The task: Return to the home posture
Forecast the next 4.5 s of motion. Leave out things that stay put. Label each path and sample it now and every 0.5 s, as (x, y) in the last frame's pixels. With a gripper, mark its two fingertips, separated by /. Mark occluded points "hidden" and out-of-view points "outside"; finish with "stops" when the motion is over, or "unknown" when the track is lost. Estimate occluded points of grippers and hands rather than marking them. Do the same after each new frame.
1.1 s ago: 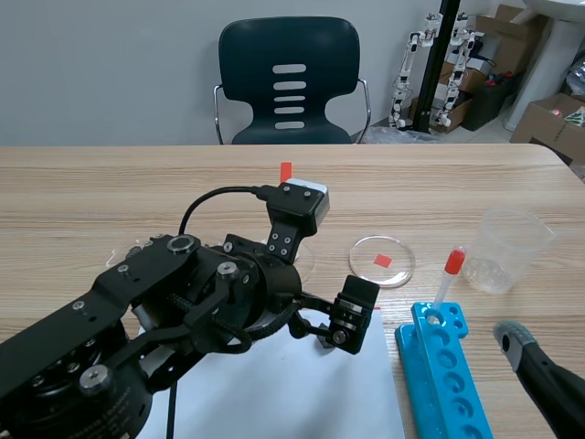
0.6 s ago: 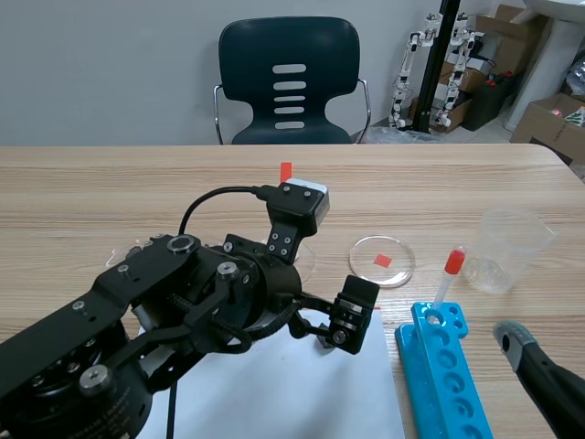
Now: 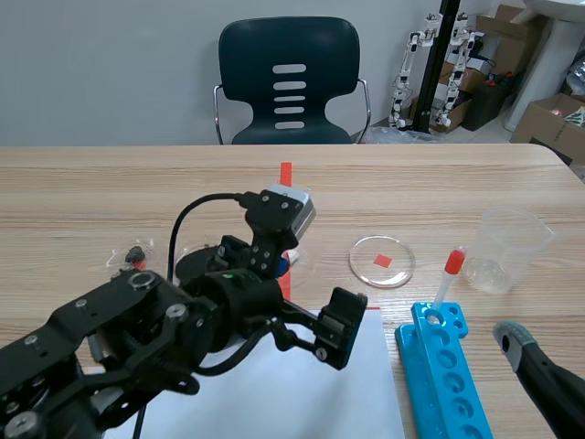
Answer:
left gripper: (285, 264)/(361, 299) (206, 258)/(279, 301) (126, 252)/(197, 302) (109, 246)/(185, 315) (107, 240)/(191, 331) stops

